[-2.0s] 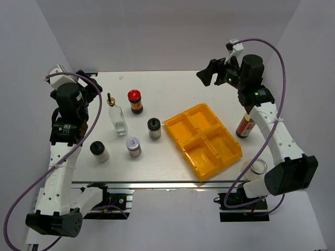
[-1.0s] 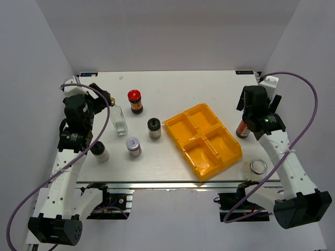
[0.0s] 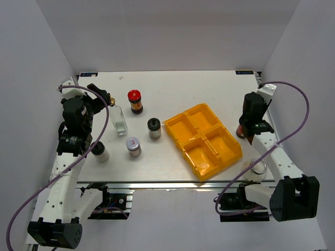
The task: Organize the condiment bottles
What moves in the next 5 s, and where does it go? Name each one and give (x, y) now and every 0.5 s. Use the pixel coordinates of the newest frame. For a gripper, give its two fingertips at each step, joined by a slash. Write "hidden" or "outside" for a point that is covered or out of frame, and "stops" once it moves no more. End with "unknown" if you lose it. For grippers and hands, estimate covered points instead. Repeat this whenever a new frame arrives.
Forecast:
black-capped red sauce bottle: (248, 123) (245, 113) (229, 105) (203, 107) (207, 113) stops
robot's left gripper: (87, 99)/(104, 91) (86, 99)/(103, 90) (87, 101)/(103, 92) (87, 103)/(103, 93) (88, 104)/(103, 93) (91, 109)/(106, 98) (99, 107)/(116, 101) (102, 115)/(119, 109) (101, 105)/(118, 99) (107, 105)/(121, 102) (111, 105)/(119, 103)
robot's right gripper: (255, 104)/(262, 107) (257, 82)/(265, 84) (233, 82)/(241, 81) (202, 84)/(208, 83) (207, 90)/(213, 88) (205, 99)/(214, 98) (206, 91)/(224, 89) (234, 98)/(252, 103) (239, 105)/(257, 112) (239, 105)/(258, 111) (241, 105)/(260, 112)

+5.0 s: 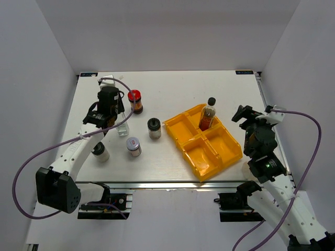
clear bottle with gold spout: (119, 118) (114, 96) (153, 71) (185, 85) (192, 96) (196, 99) (197, 106) stops
robot's left gripper: (111, 104)/(119, 103) (100, 81)/(109, 79) (140, 51)/(149, 49) (186, 65)/(193, 66) (191, 76)/(198, 77) (196, 79)/(203, 80) (197, 89)/(204, 92) (190, 82)/(207, 88) (153, 81)/(171, 83) (124, 86)/(140, 83) (123, 89)/(138, 85)
robot's right gripper: (241, 105)/(260, 112) (242, 105)/(260, 112) (248, 110)/(265, 119) (261, 117)/(276, 131) (259, 122)/(275, 135) (260, 123)/(275, 137) (260, 125)/(275, 138) (260, 129)/(275, 143) (256, 137)/(273, 150) (248, 150)/(265, 162) (253, 161)/(269, 174)

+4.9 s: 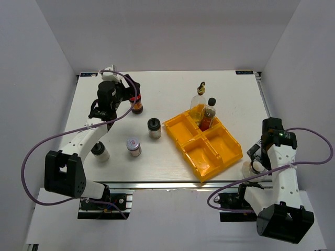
wide clear glass jar: (254, 169) (254, 169) (258, 159) (255, 144) (242, 136) (226, 140) (221, 138) (221, 136) (223, 140) (224, 145) (224, 146)
robot's left gripper: (123, 88)/(138, 84) (121, 89)/(136, 85) (123, 90)/(137, 86) (123, 90)/(137, 87) (124, 91)/(138, 87) (123, 93)/(138, 90) (124, 93)/(139, 90) (125, 93)/(139, 90) (125, 94)/(139, 91) (125, 95)/(139, 92) (126, 97)/(139, 93)
robot's right gripper: (254, 160)/(269, 173) (251, 161)/(266, 173) (252, 159)/(265, 170) (261, 128)/(275, 139) (240, 130)/(254, 137) (222, 135)/(236, 136) (219, 134)/(233, 135) (222, 129)/(237, 135) (220, 133)/(235, 139) (221, 139)/(235, 146) (221, 138)/(235, 146)

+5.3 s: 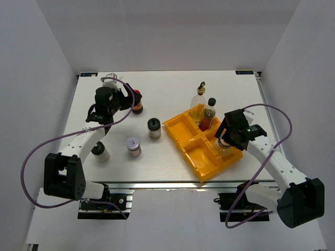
red-lidded sauce jar: (136, 102) (136, 102) (136, 102) (136, 102) (138, 101) (154, 101) (173, 116) (180, 126) (182, 131) stops
robot's left gripper: (127, 99)/(141, 95) (130, 97)/(146, 95) (128, 97)/(144, 94) (129, 97)/(142, 94) (130, 97)/(142, 95) (144, 90)/(157, 90) (165, 109)/(178, 113) (175, 117)/(187, 122) (178, 116)/(193, 122) (159, 106)/(178, 108) (121, 130)/(138, 123)
robot's right gripper: (219, 136)/(234, 144) (222, 127)/(238, 133) (228, 128)/(246, 134) (230, 128)/(248, 133) (233, 129)/(251, 135) (233, 131)/(251, 136) (233, 132)/(250, 137) (232, 132)/(250, 137) (231, 133)/(249, 138) (230, 133)/(248, 138) (227, 135)/(244, 139)

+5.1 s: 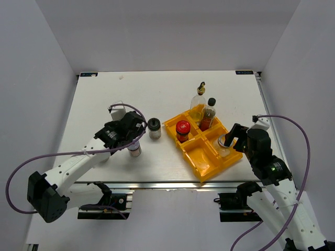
small silver-lidded jar: (133, 147) (133, 147) (133, 147) (143, 140) (158, 129) (173, 118) (177, 119) (177, 123) stops
robot's left gripper: (121, 134)/(138, 127) (124, 146)/(140, 140) (127, 148)/(139, 144) (124, 127)/(137, 121) (156, 106)/(169, 105) (171, 116)/(183, 117) (172, 120)/(184, 121) (173, 112)/(189, 114) (127, 103)/(144, 97) (108, 123)/(124, 114) (106, 126)/(122, 116)
robot's right gripper: (226, 135)/(244, 139) (226, 136)/(243, 140) (226, 136)/(243, 140) (226, 136)/(243, 140) (228, 135)/(245, 140) (227, 135)/(245, 140) (228, 135)/(245, 140) (227, 135)/(244, 140) (205, 137)/(219, 132) (158, 142)/(172, 130) (150, 129)/(164, 119)

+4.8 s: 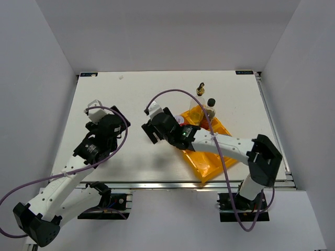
black-capped spice shaker: (154, 129) (154, 129) (156, 131) (176, 142) (204, 151) (199, 149) stops
robot's left gripper: (107, 126)/(123, 116) (106, 126)/(122, 116) (106, 127)/(122, 117) (107, 126)/(123, 116) (114, 125)/(130, 117) (114, 125)/(130, 117) (114, 128)/(129, 118) (107, 132)/(124, 122) (97, 146)/(114, 136) (88, 157)/(103, 145) (91, 154)/(104, 144)
robot's right gripper: (152, 132)/(165, 121) (148, 128)/(161, 119) (146, 129)/(156, 122) (167, 137)/(177, 129) (201, 148)/(215, 145) (192, 145)/(205, 141) (190, 147)/(202, 144) (188, 145)/(203, 140) (192, 141)/(208, 136) (193, 145)/(208, 138) (193, 145)/(209, 139)

